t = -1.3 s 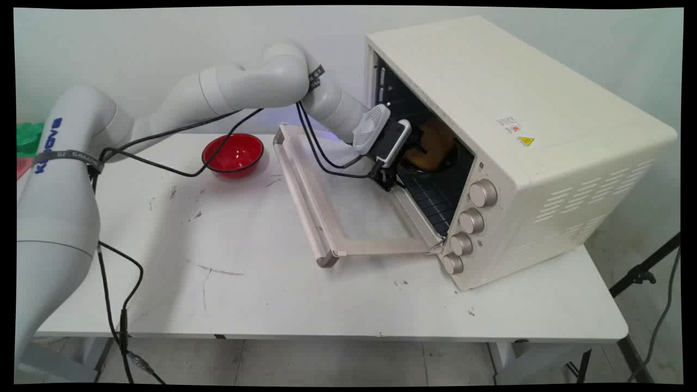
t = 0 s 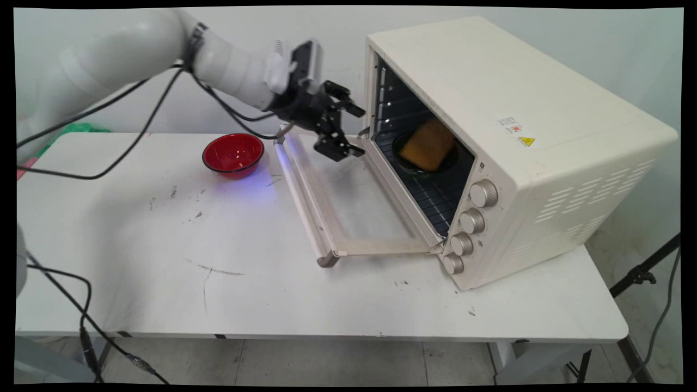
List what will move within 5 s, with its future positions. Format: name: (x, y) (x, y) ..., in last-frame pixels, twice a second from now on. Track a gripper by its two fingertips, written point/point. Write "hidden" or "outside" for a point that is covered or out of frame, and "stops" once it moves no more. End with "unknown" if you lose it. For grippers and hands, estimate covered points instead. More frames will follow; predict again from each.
oven door with glass window: (352, 193) (352, 193) (352, 193) (352, 193) (352, 193) (352, 193) (352, 193) (352, 192) (357, 185) (365, 173) (377, 161)
black robot gripper: (363, 113)/(362, 154) (324, 127)/(322, 157) (286, 141)/(283, 160) (250, 155)/(246, 164) (256, 173)/(253, 177) (270, 186)/(267, 191) (285, 198)/(282, 203) (302, 199)/(299, 204) (315, 185)/(312, 190) (327, 163)/(324, 167) (334, 139)/(331, 144)

